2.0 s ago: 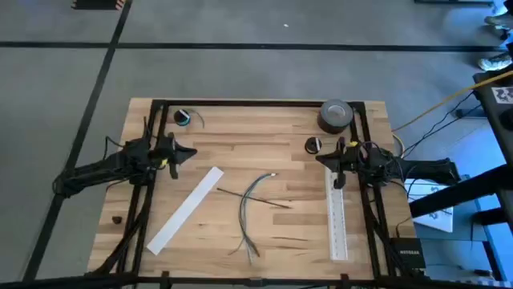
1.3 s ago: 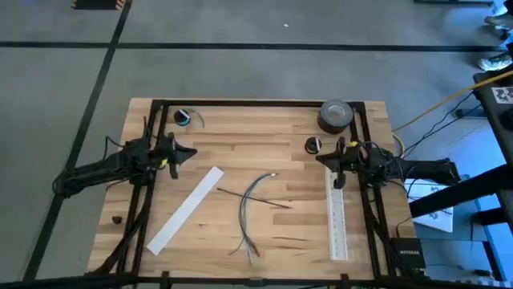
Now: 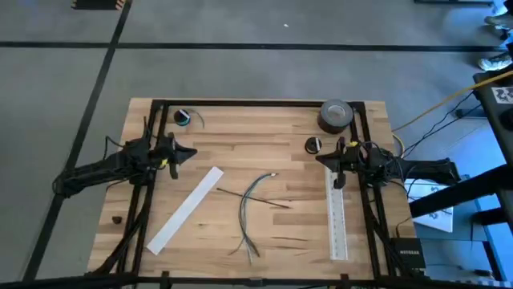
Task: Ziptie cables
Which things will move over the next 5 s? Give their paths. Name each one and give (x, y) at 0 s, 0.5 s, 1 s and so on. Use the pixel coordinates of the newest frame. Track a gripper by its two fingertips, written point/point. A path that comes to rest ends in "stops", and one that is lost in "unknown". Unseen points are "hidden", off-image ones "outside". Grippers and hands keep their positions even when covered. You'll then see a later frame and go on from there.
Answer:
left gripper: (197, 150)/(197, 152) (197, 150)/(197, 152) (197, 150)/(197, 152) (197, 150)/(197, 152) (197, 150)/(197, 152) (197, 150)/(197, 152) (196, 146)/(196, 148) (196, 142)/(196, 143) (202, 139)/(202, 141) (204, 140)/(204, 142) (208, 137)/(208, 143)

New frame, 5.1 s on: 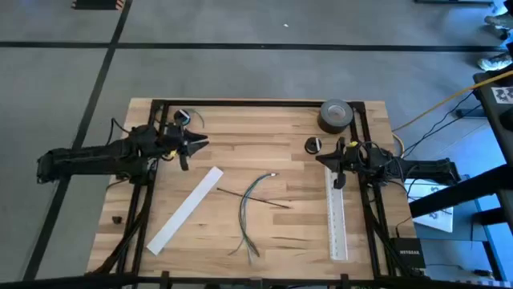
left gripper: (208, 136)/(209, 143) (212, 139)/(213, 149) (221, 140)/(223, 149) (226, 149)/(228, 157) (228, 158)/(231, 167) (230, 161)/(233, 170) (232, 165)/(235, 173) (231, 165)/(236, 172) (224, 182)/(228, 188) (219, 191)/(222, 198) (219, 188)/(219, 196)
right gripper: (315, 157)/(315, 159) (315, 157)/(315, 159) (315, 157)/(315, 159) (315, 157)/(315, 159) (315, 156)/(315, 159) (315, 156)/(315, 159) (315, 156)/(315, 158) (314, 155)/(315, 158) (309, 155)/(309, 162) (297, 164)/(298, 174) (289, 180)/(292, 191)

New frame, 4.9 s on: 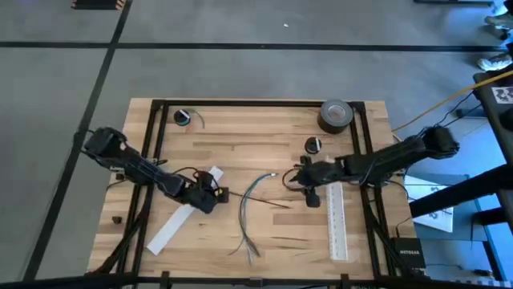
left gripper: (219, 188)/(219, 197) (222, 188)/(221, 195) (225, 184)/(224, 187) (226, 184)/(225, 187) (227, 184)/(226, 186) (227, 184)/(227, 186) (229, 184)/(228, 186) (231, 184)/(230, 187) (233, 185)/(233, 188) stops
right gripper: (289, 179)/(293, 190) (286, 182)/(289, 195) (283, 185)/(285, 198) (283, 185)/(284, 198) (282, 185)/(283, 198) (282, 185)/(282, 199) (282, 186)/(281, 200) (279, 188)/(278, 201) (273, 190)/(272, 204) (266, 192)/(265, 206) (259, 199)/(258, 213)

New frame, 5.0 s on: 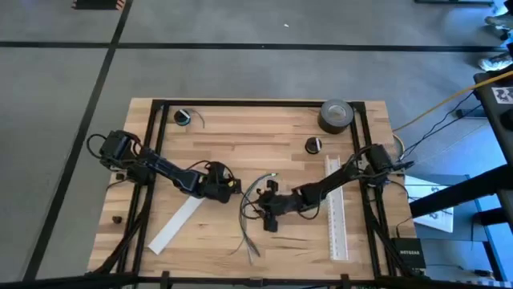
black zip tie: (252, 206) (252, 206) (254, 206) (254, 207) (256, 211) (256, 212) (251, 220) stops
left gripper: (235, 186)/(234, 189) (235, 186)/(234, 189) (241, 184)/(240, 186) (242, 188)/(241, 190) (241, 196)/(241, 199) stops
right gripper: (259, 199)/(258, 213) (258, 200)/(256, 213) (257, 200)/(256, 214) (257, 200)/(256, 214) (257, 201)/(256, 213) (258, 200)/(256, 213) (261, 198)/(262, 211) (268, 196)/(270, 210) (274, 200)/(278, 214) (279, 210)/(285, 223) (283, 220)/(291, 233)

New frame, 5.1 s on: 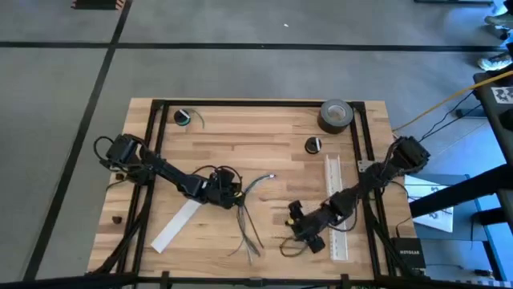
left gripper: (242, 198)/(241, 201) (243, 200)/(242, 202) (243, 200)/(242, 202) (243, 201)/(242, 204) (243, 202)/(242, 205) (243, 203)/(242, 206) (241, 206)/(241, 208) stops
right gripper: (285, 222)/(293, 236) (269, 230)/(276, 247) (258, 230)/(265, 247) (256, 222)/(261, 239) (249, 221)/(253, 237) (249, 222)/(252, 235) (252, 224)/(256, 239) (255, 227)/(260, 243) (257, 228)/(263, 244) (257, 224)/(262, 236) (256, 219)/(260, 229)

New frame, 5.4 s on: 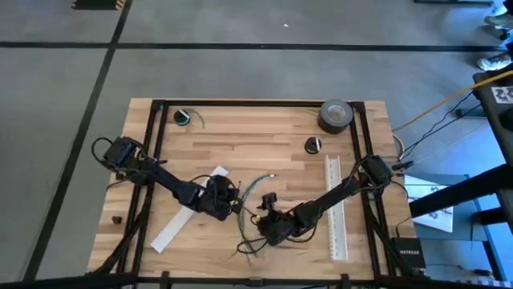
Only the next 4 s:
right gripper: (256, 216)/(259, 222) (257, 212)/(259, 216) (261, 214)/(262, 220) (269, 220)/(273, 231) (272, 221)/(276, 237) (269, 225)/(274, 239) (272, 229)/(277, 242) (268, 228)/(274, 242) (266, 228)/(273, 242)

